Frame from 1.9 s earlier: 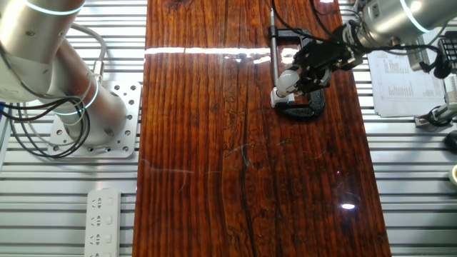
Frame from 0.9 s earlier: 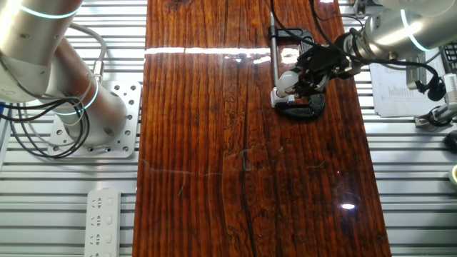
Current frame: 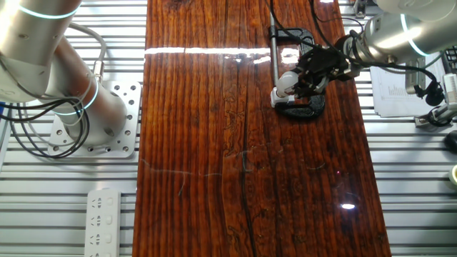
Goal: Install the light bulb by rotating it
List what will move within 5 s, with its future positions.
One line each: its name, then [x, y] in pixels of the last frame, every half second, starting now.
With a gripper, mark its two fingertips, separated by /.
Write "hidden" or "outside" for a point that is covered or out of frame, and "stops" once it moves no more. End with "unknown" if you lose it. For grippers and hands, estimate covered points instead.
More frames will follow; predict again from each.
gripper: [291, 76]/[288, 91] [292, 74]/[289, 94] [293, 71]/[290, 98] [292, 73]/[293, 101] [290, 73]/[299, 103] [289, 68]/[305, 97] [287, 69]/[310, 94] [289, 79]/[314, 100] [291, 85]/[317, 104] [292, 84]/[317, 104] [294, 84]/[311, 100]

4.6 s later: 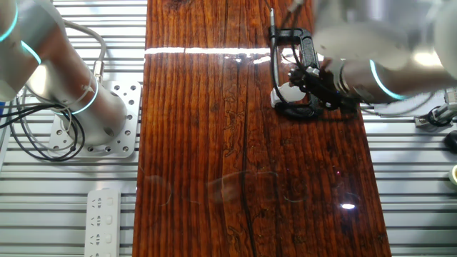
gripper: [293, 84]/[316, 103] [295, 83]/[311, 99] [292, 84]/[308, 99] [292, 84]/[307, 100] [289, 85]/[304, 101] [288, 85]/[303, 100] [288, 84]/[303, 100] [288, 84]/[302, 99] [288, 83]/[302, 99] [289, 85]/[300, 98] [290, 84]/[301, 96]

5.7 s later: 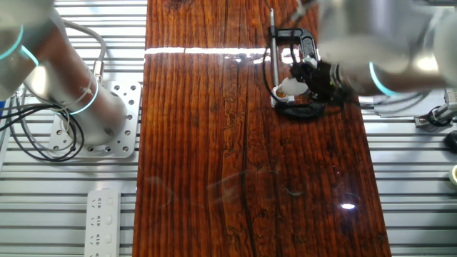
white light bulb: [293, 86] [294, 81] [292, 77] [292, 76] [292, 76] [290, 77] [286, 79] stops
gripper: [292, 78]/[302, 91] [294, 72]/[304, 87] [292, 67]/[301, 82] [293, 66]/[301, 81] [294, 67]/[300, 82] [293, 68]/[298, 83] [288, 69]/[294, 84] [287, 71]/[292, 85] [286, 72]/[293, 86] [284, 73]/[294, 85] [281, 74]/[295, 82]

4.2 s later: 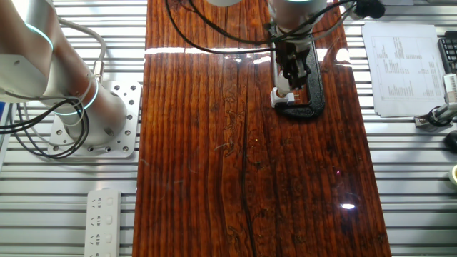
gripper: [285, 72]/[293, 86] [283, 73]/[295, 84] [280, 74]/[296, 81] [278, 76]/[295, 80] [274, 80]/[291, 80] [274, 81]/[291, 81] [274, 81]/[291, 81] [277, 82]/[294, 81] stops

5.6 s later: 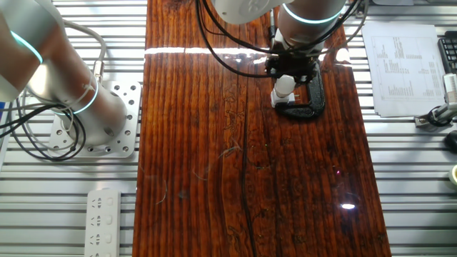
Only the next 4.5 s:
gripper: [279, 81]/[295, 85] [279, 80]/[295, 86] [280, 79]/[294, 88] [282, 78]/[293, 90] [283, 77]/[292, 91] [284, 77]/[290, 91] [285, 77]/[289, 91] stops

